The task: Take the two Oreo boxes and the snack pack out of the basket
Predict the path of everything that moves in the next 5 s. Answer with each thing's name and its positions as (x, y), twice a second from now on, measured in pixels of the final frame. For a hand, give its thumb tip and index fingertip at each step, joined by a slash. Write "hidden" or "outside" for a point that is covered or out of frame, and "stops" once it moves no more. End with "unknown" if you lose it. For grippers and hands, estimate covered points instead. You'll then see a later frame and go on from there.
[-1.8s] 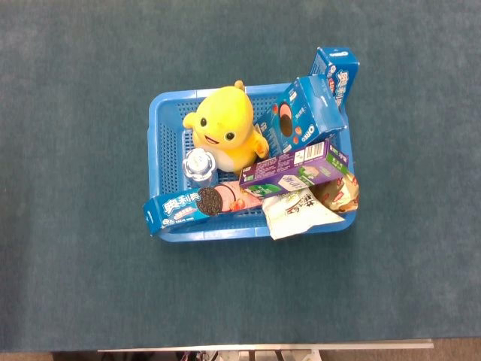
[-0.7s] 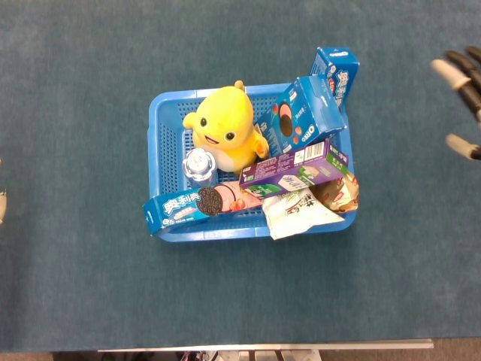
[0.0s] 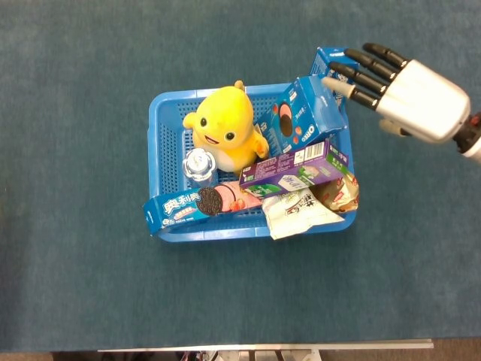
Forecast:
wide blue Oreo box: (301, 120) (301, 120) (301, 120) (298, 120) (301, 121) (302, 119) (309, 108) (330, 91) (356, 76) (377, 94) (399, 132)
purple carton: (294, 168) (294, 168) (294, 168) (294, 168) (294, 171) (294, 171) (294, 168) (293, 161) (292, 154) stops
left robot hand: outside outside outside outside outside (1, 202)/(0, 169) (4, 201)/(1, 168) (9, 197)/(5, 164) (15, 193)/(12, 160) (20, 191)/(17, 159) (24, 192)/(22, 159)
right robot hand: (381, 124)/(324, 81) (352, 120)/(295, 96) (338, 124)/(267, 99) (332, 123)/(262, 96) (331, 121)/(287, 101) (333, 117)/(300, 100) (344, 108)/(312, 92) (369, 97)/(340, 80) (401, 87)/(377, 68) (425, 104)/(404, 84) (422, 136)/(398, 114)

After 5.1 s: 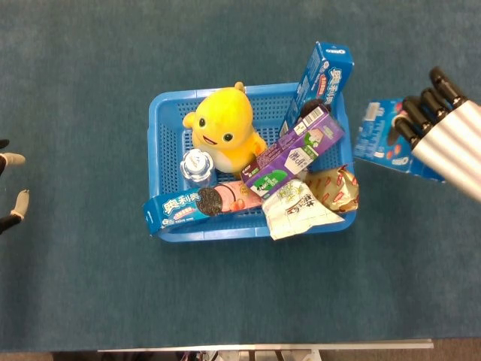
wide blue Oreo box: (403, 140) (423, 162) (431, 147) (450, 189) (462, 203) stops
left robot hand: (25, 192)/(23, 159) (21, 194)/(19, 162) (25, 192)/(23, 160) (23, 193)/(21, 161) (18, 194)/(15, 162) (14, 198)/(11, 166) (15, 198)/(12, 166) stops
right robot hand: (421, 143)/(396, 120) (443, 156)/(419, 132) (440, 170)/(394, 121) (452, 140)/(415, 70) (424, 94)/(407, 12) (383, 73)/(390, 0) (350, 73)/(349, 0) (322, 74)/(301, 0) (311, 68)/(300, 0) (321, 86)/(314, 8) (327, 87)/(324, 39)

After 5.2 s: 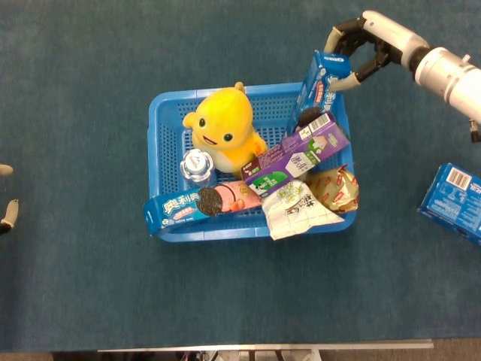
slim blue and white Oreo box: (318, 99) (322, 80) (364, 54) (425, 51) (455, 121) (418, 104) stops
left robot hand: (14, 202)/(11, 171) (17, 199)/(14, 167) (18, 194)/(15, 163) (20, 193)/(18, 161) (19, 194)/(17, 162) (18, 194)/(16, 162) (19, 194)/(16, 162) (22, 193)/(20, 162) (23, 194)/(20, 163) (21, 196)/(18, 165) (17, 199)/(14, 167)
right robot hand: (330, 87)/(328, 51) (343, 59)/(340, 18) (380, 46)/(377, 0) (432, 51)/(426, 12) (479, 81)/(464, 48) (448, 98)/(414, 38) (392, 155)/(329, 102) (379, 196)/(314, 161) (377, 202)/(317, 172) (368, 205)/(318, 180) (358, 202)/(318, 180)

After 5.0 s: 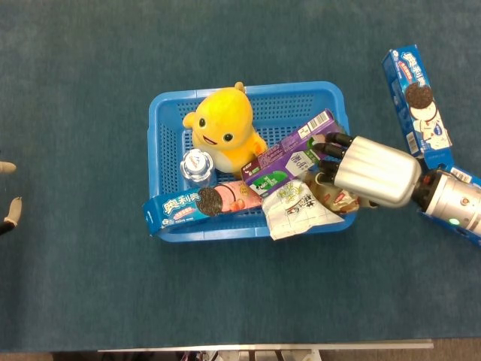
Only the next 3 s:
slim blue and white Oreo box: (417, 104) (417, 104) (417, 104) (417, 104) (419, 101) (425, 95) (426, 93)
gold snack pack: (332, 190) (335, 185) (338, 151) (379, 132) (424, 150) (415, 197) (413, 206)
purple carton: (295, 153) (293, 153) (282, 145) (283, 151) stops
left robot hand: (17, 199)/(14, 167) (17, 199)/(14, 167) (18, 197)/(16, 166) (23, 192)/(20, 160) (23, 187)/(20, 155) (13, 183)/(10, 150) (6, 168)/(2, 135)
right robot hand: (358, 202)/(318, 180) (356, 199)/(328, 173) (361, 173)/(334, 146) (398, 156)/(371, 129) (445, 149)/(417, 115) (471, 153)/(442, 104) outside

